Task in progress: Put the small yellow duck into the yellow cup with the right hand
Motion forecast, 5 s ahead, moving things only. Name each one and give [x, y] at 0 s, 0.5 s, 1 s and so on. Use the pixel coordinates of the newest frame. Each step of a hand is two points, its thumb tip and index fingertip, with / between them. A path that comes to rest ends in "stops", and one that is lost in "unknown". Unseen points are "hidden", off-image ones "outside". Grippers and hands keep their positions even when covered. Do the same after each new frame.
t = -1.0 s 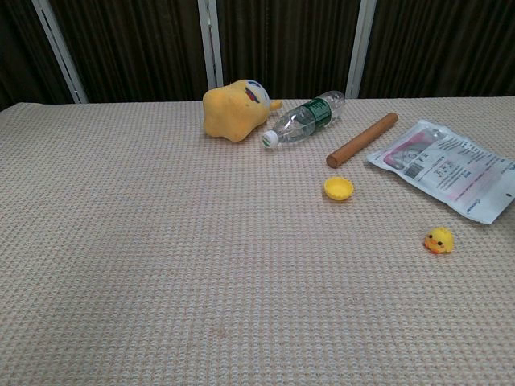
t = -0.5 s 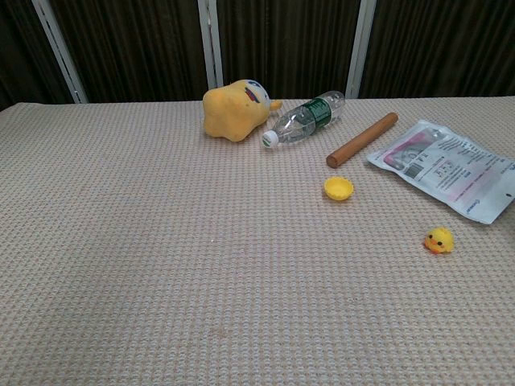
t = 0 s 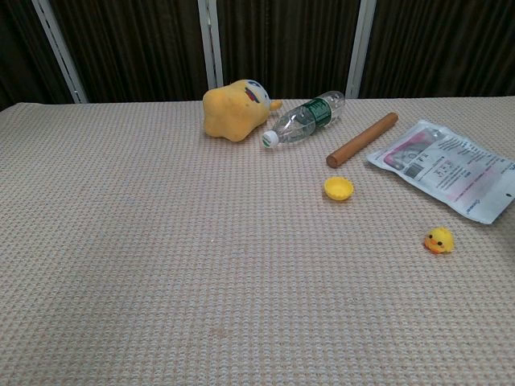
small yellow duck: [439, 240] [439, 240] [439, 240] [439, 240] [439, 240] [439, 240] [440, 240] [440, 238] [443, 237] [436, 227] [393, 186]
right robot hand: outside [509, 224]/[477, 157] [444, 249]/[423, 195] [446, 249]/[432, 211] [445, 253]/[434, 220] [429, 255]/[418, 224] [431, 254]/[425, 229] [434, 252]/[426, 227] [443, 253]/[436, 228] [437, 241]/[430, 216] [395, 201]/[386, 176]

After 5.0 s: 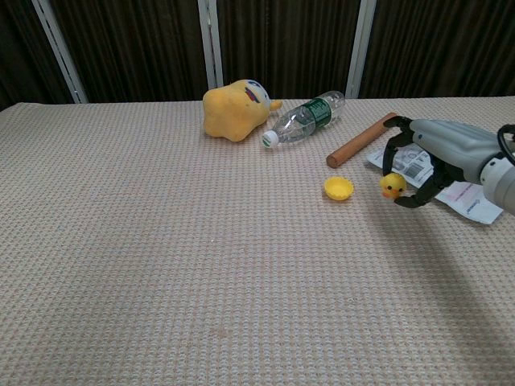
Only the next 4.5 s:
small yellow duck: [393, 186] [358, 175] [347, 177] [342, 181] [342, 184] stops
right robot hand: [395, 201]/[386, 176] [361, 189]/[352, 165] [350, 190]/[342, 168] [344, 193]/[337, 172] [343, 195]/[335, 175] [344, 196]/[333, 175] [346, 198]/[332, 172] [349, 199]/[332, 164] [418, 168]/[383, 87] outside

